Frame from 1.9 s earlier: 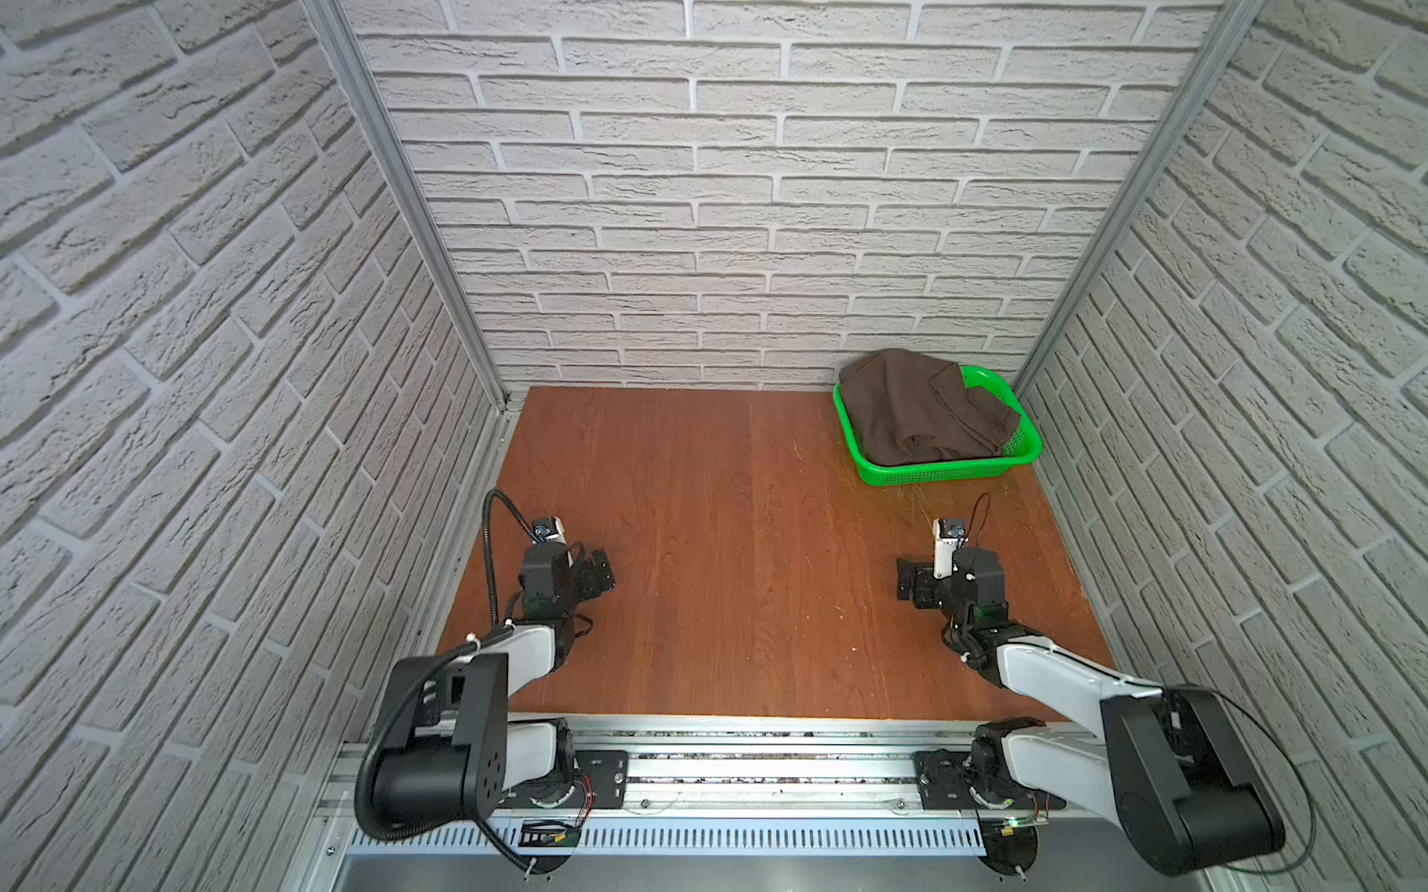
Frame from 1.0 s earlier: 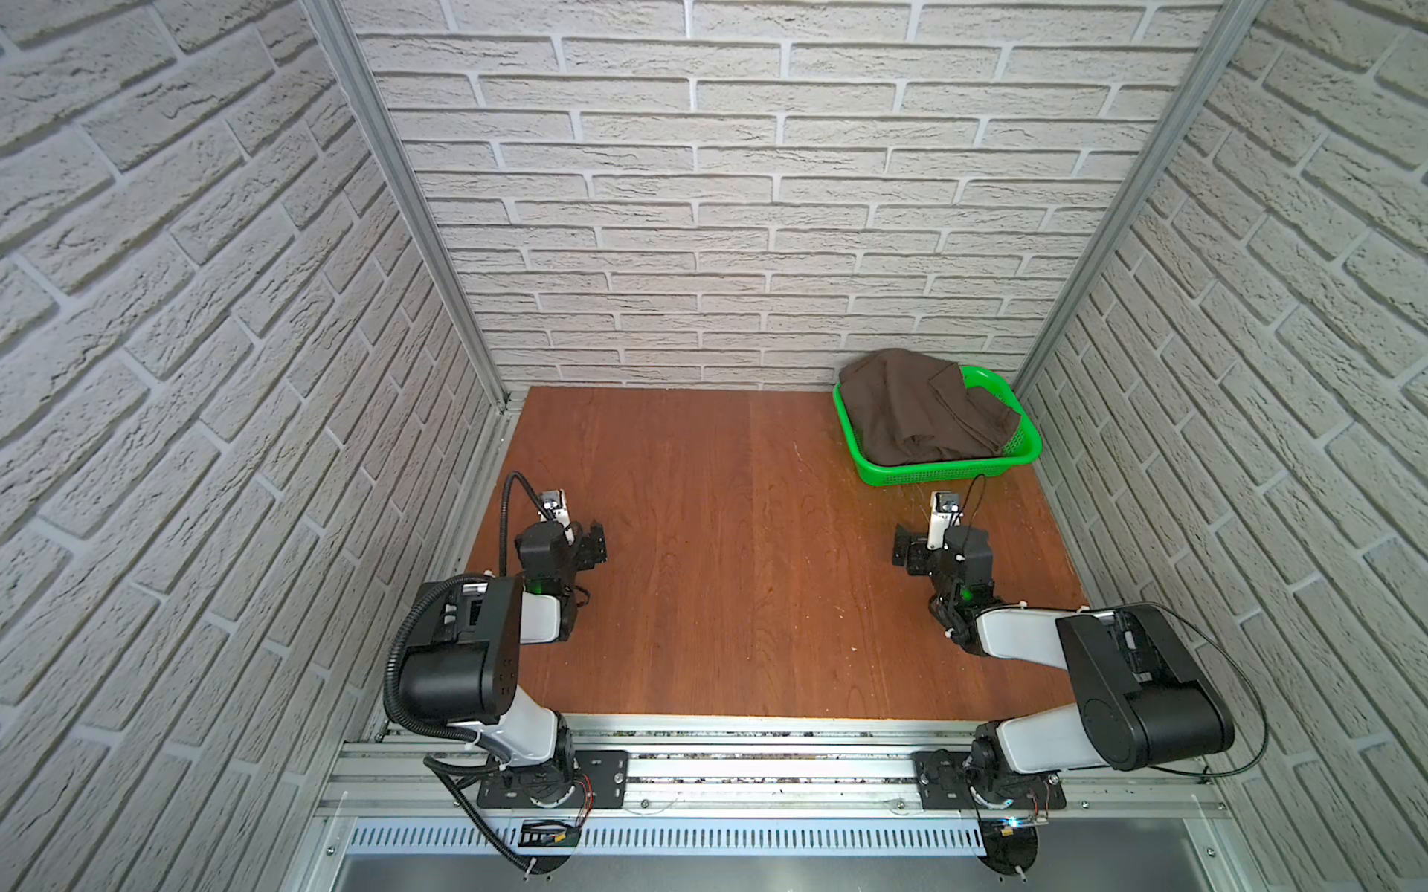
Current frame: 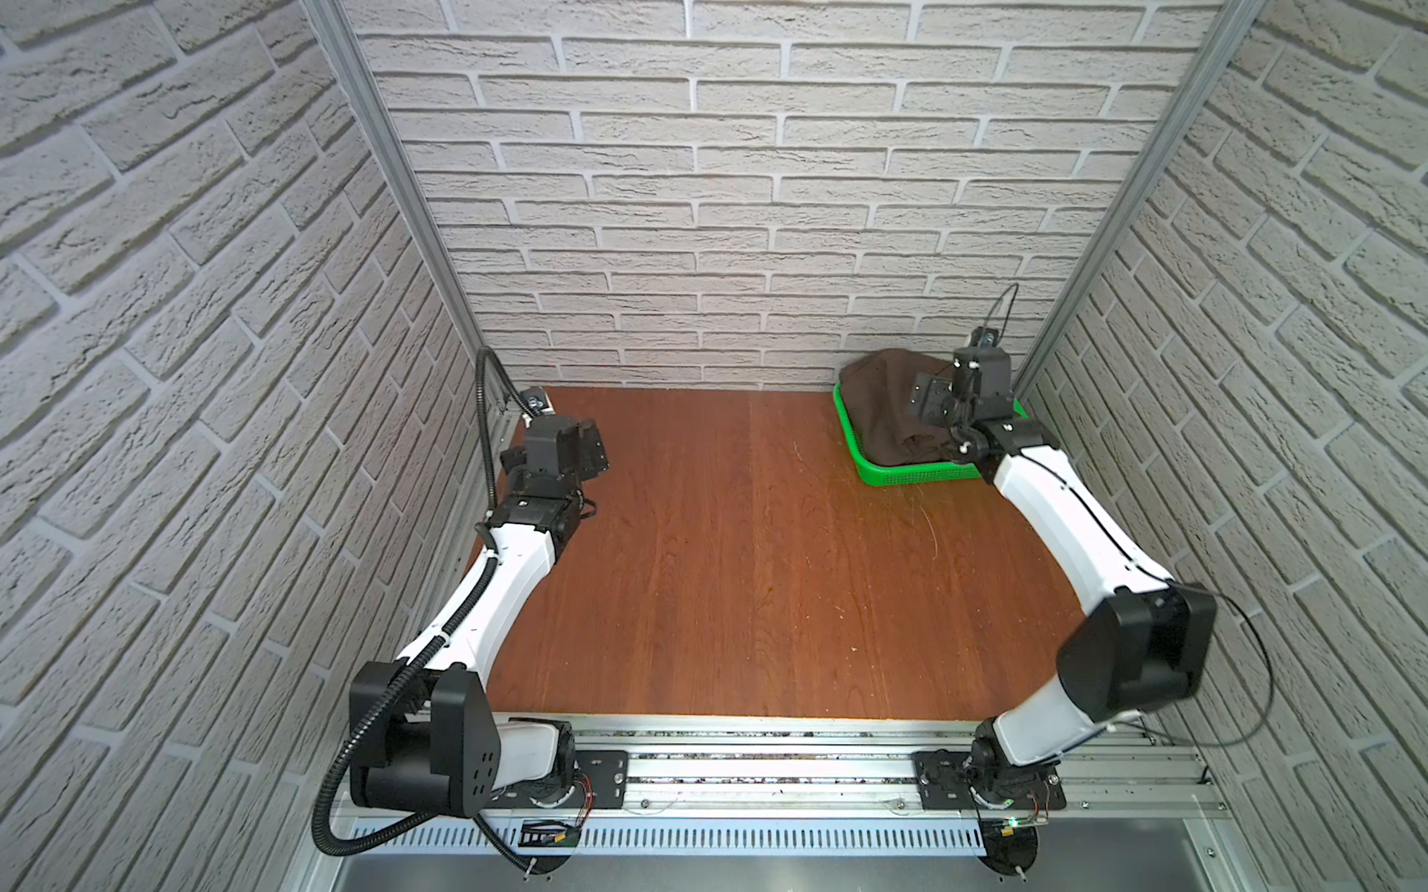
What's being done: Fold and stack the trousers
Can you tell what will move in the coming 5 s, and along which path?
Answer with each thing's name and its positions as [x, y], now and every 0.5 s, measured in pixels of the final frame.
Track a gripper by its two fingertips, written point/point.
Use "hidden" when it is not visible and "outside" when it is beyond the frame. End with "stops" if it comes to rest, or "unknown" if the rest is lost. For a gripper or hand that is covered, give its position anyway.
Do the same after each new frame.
brown trousers: [921, 410] [921, 410] [921, 410] [920, 396] [928, 304] [830, 321] [740, 434] [745, 517] [756, 541] stops
left gripper: [596, 428]/[607, 464] [643, 467]/[649, 503] [682, 499]/[684, 537] [688, 508]/[688, 546] [676, 521]/[678, 561] [668, 526]/[671, 568] [663, 532]/[668, 573] [658, 545]/[664, 583] [684, 566]/[679, 608] [644, 578]/[648, 628] [576, 582]/[590, 633]
right gripper: [919, 379]/[910, 415] [896, 391]/[891, 422] [881, 401]/[878, 426] [904, 382]/[902, 400] [955, 254]/[959, 275] [883, 207]/[892, 228] [804, 296]/[815, 315] [810, 424]/[815, 442] [852, 496]/[854, 521] [769, 613]/[787, 645] [685, 626]/[684, 679]

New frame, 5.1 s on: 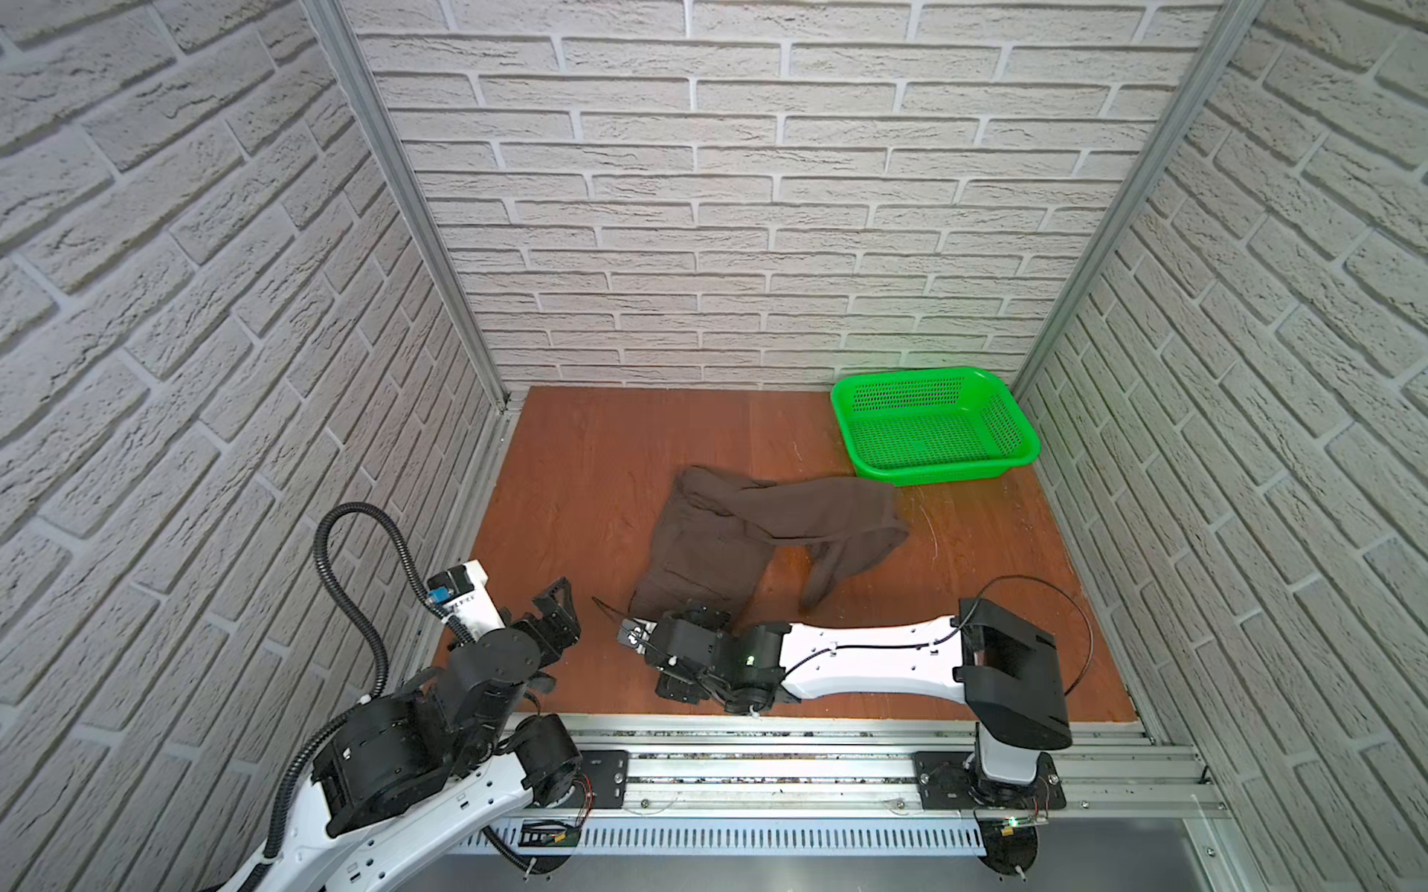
brown trousers: [759, 540] [763, 544] [779, 552] [816, 535] [856, 502] [900, 459] [927, 433] [931, 433] [928, 436] [869, 485] [822, 565]
left gripper: [562, 582]/[578, 633] [564, 585]/[576, 639] [606, 583]/[615, 636] [723, 585]/[724, 624] [794, 587]/[789, 622] [833, 588]/[824, 625] [863, 582]/[851, 619] [879, 564]/[863, 599] [864, 541]/[846, 579] [744, 519]/[731, 545] [654, 531]/[644, 553]
right gripper: [669, 622]/[663, 680] [675, 605]/[668, 645] [725, 559]/[735, 581] [848, 477]/[849, 501] [927, 407]/[924, 432] [976, 346]/[973, 373] [1007, 313]/[1002, 340] [1009, 321]/[1003, 348] [1020, 332]/[1013, 358] [994, 415]/[989, 436] [979, 529]/[975, 548]

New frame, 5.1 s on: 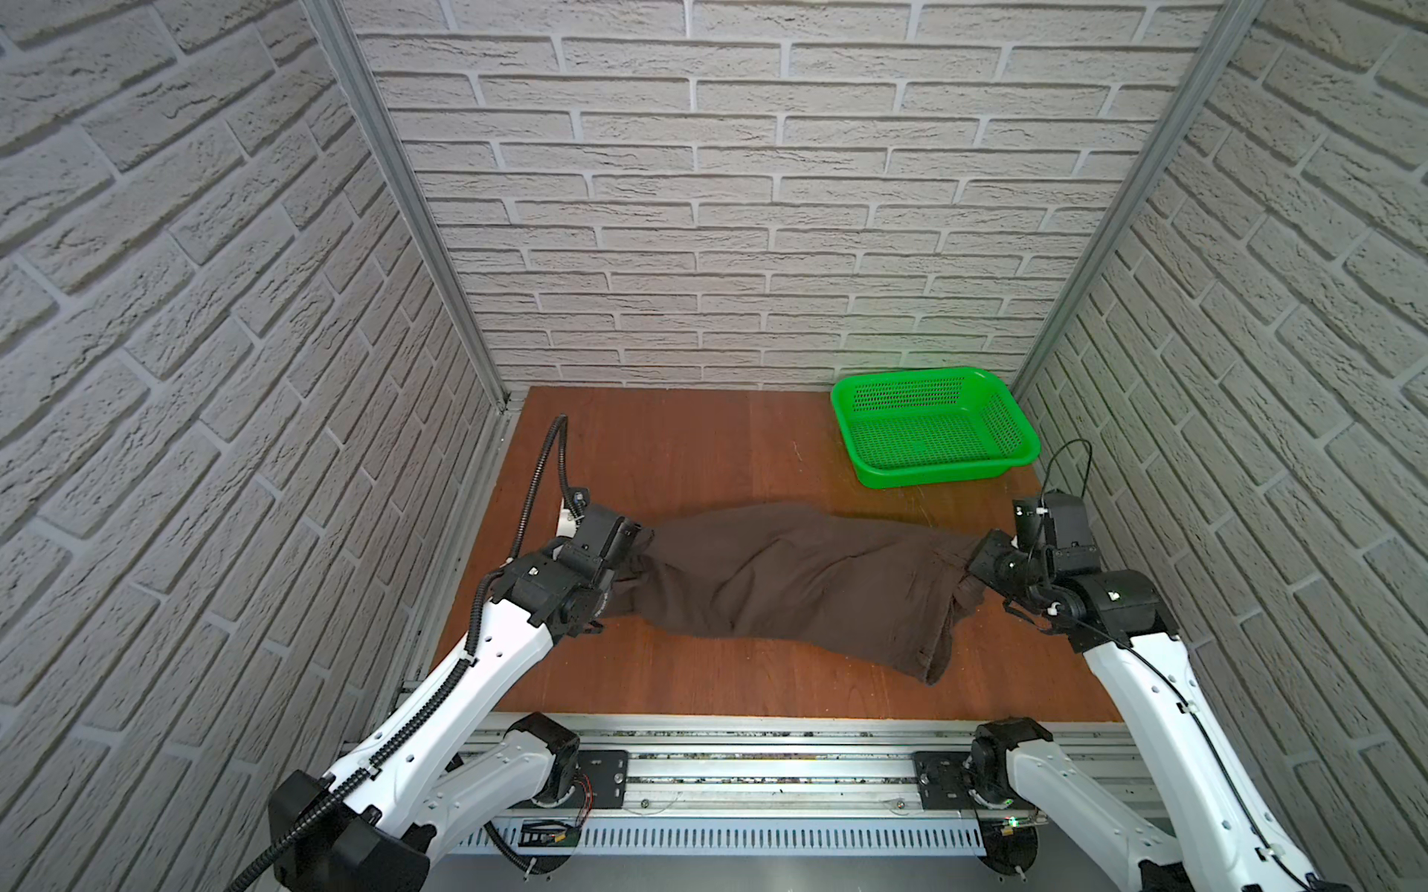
brown trousers: [814, 582] [787, 602] [776, 606] stops
left gripper: [638, 535]/[629, 557] [608, 526]/[598, 552] [585, 535]/[574, 571] [576, 553]/[575, 591] [578, 554]/[589, 588] [582, 553]/[593, 586] [580, 552]/[590, 587] [579, 560]/[593, 593] [574, 570]/[593, 601] [595, 585]/[593, 618] [612, 603]/[600, 638]
right gripper: [977, 553]/[973, 571] [981, 560]/[975, 577] [984, 550]/[974, 575] [983, 576]/[970, 606] [965, 625]/[965, 653] [947, 640]/[964, 670] [955, 635]/[965, 659] [967, 594]/[973, 614] [996, 567]/[1000, 588] [1021, 560]/[1023, 582] [1020, 562]/[1023, 585]

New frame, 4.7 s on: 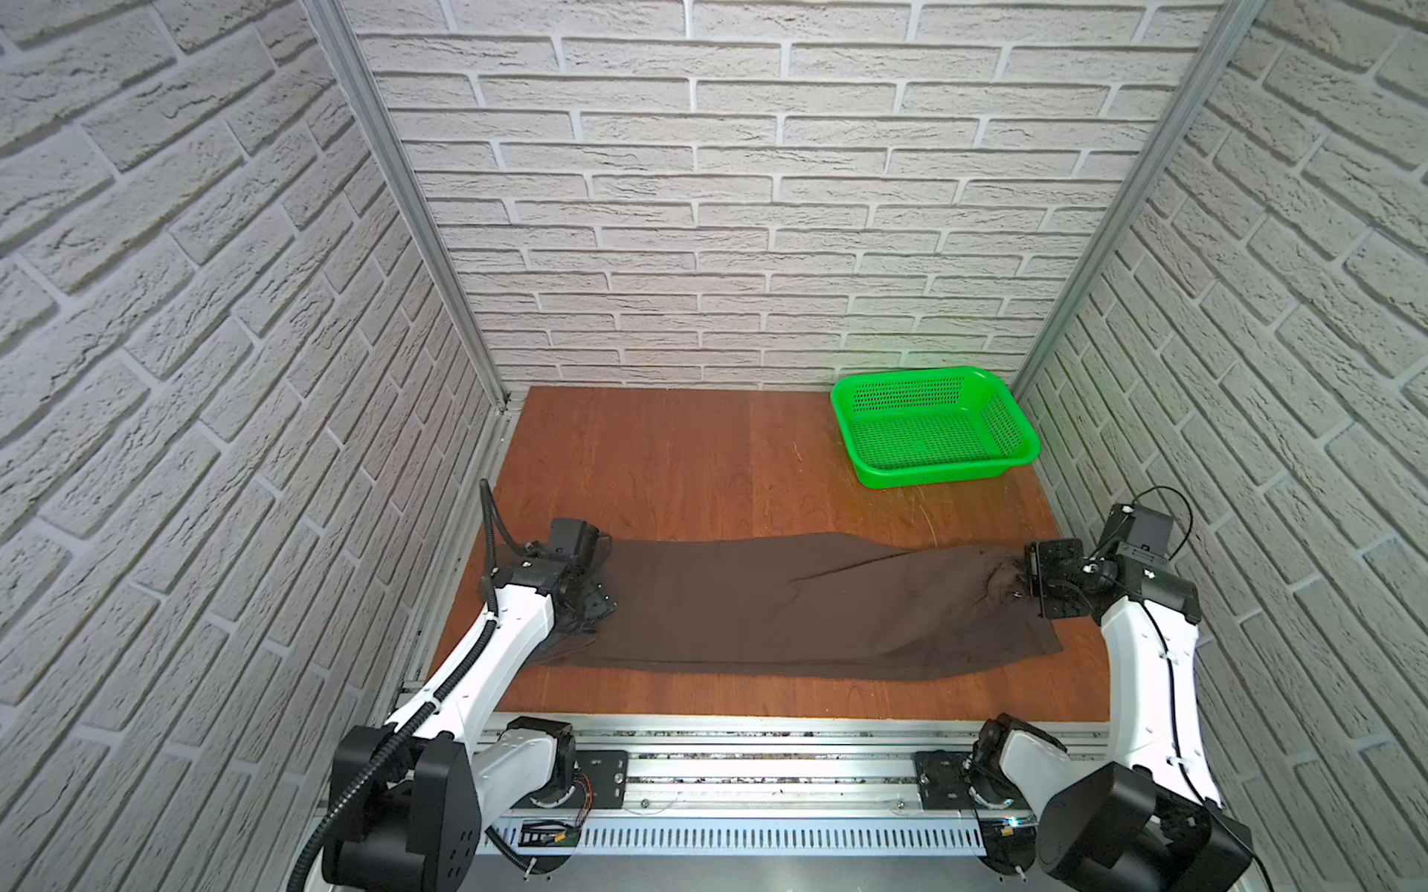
brown trousers: [770, 607] [770, 607] [770, 607] [770, 605] [760, 603] [742, 592] stops
left gripper: [609, 593]/[593, 629] [613, 610]/[604, 644] [614, 609]/[606, 637] [611, 574]/[605, 595] [569, 493]/[557, 515] [516, 466]/[507, 484] [493, 475]/[486, 491] [538, 477]/[515, 511] [593, 578]/[569, 611] [578, 580]/[560, 604] [553, 517]/[547, 533]
right gripper: [1024, 560]/[1026, 582] [1018, 564]/[1020, 586] [1015, 563]/[1017, 585] [1010, 562]/[1012, 584] [1005, 560]/[1007, 583] [1008, 546]/[1010, 567] [1004, 531]/[1006, 551] [1000, 531]/[1004, 553] [982, 546]/[986, 566] [977, 546]/[984, 566] [986, 537]/[993, 557]

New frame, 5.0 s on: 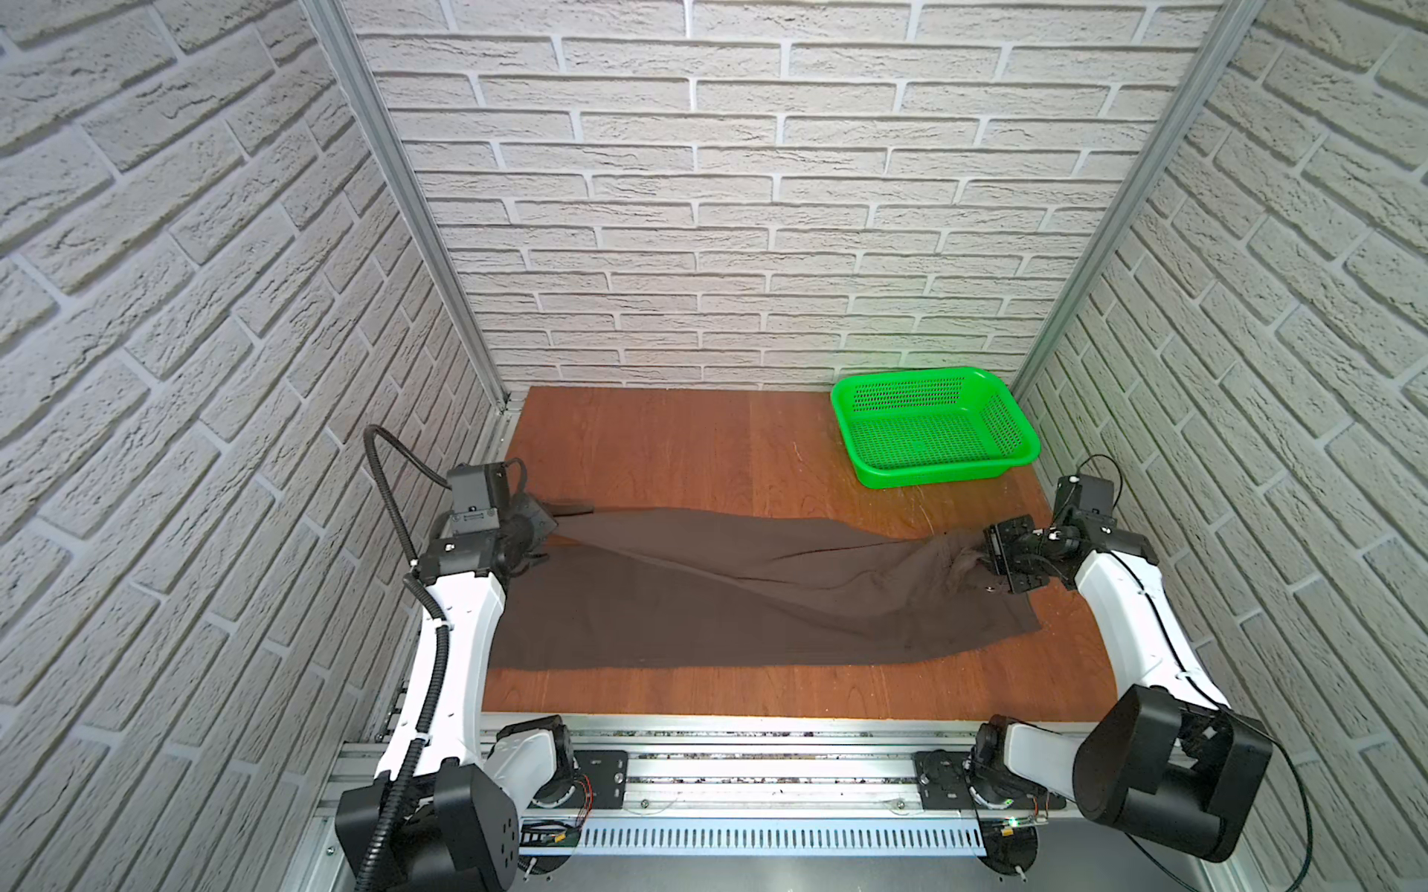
left gripper: [553, 517]/[547, 533] [548, 462]/[541, 477] [564, 434]/[554, 450] [583, 416]/[564, 436] [581, 469]/[555, 497] [577, 532]/[551, 562] [566, 547]/[539, 580] [553, 554]/[530, 585] [546, 567]/[525, 597] [532, 584]/[519, 615] [523, 613]/[518, 647]
right gripper: [986, 537]/[993, 557] [992, 508]/[995, 528] [990, 486]/[992, 506] [985, 462]/[989, 492] [956, 499]/[975, 542] [925, 554]/[957, 596] [926, 584]/[962, 626] [943, 583]/[980, 628] [935, 586]/[973, 631] [909, 594]/[947, 636] [915, 593]/[951, 636]

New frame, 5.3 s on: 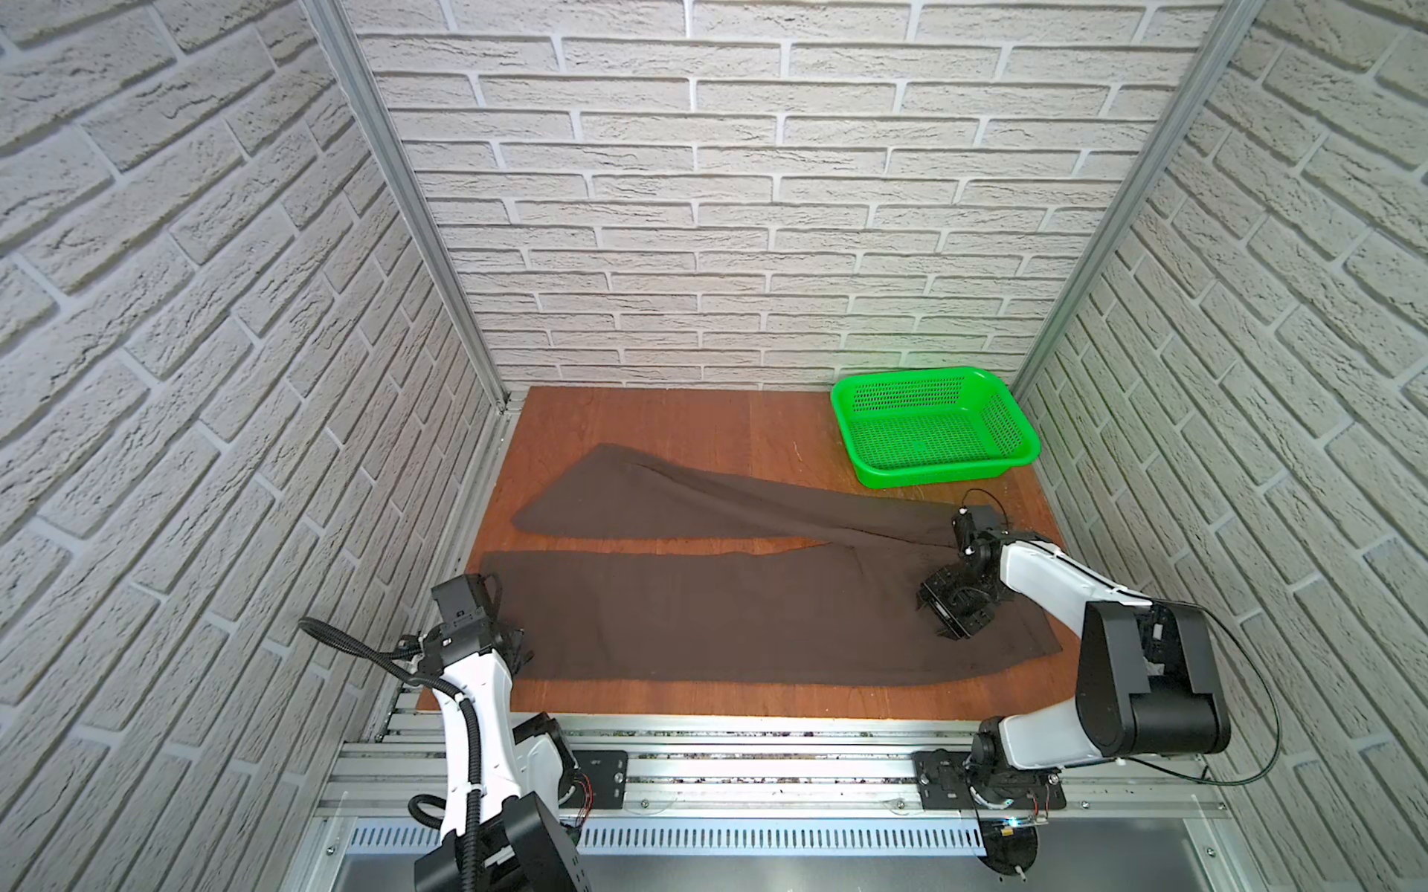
left gripper: [522, 633]/[522, 669] [523, 626]/[525, 663] [522, 609]/[529, 649] [512, 624]/[520, 656] [524, 619]/[527, 643] [567, 588]/[559, 613] [569, 584]/[560, 604] [531, 572]/[519, 595] [542, 566]/[520, 607] [548, 571]/[527, 613] [553, 575]/[533, 620]

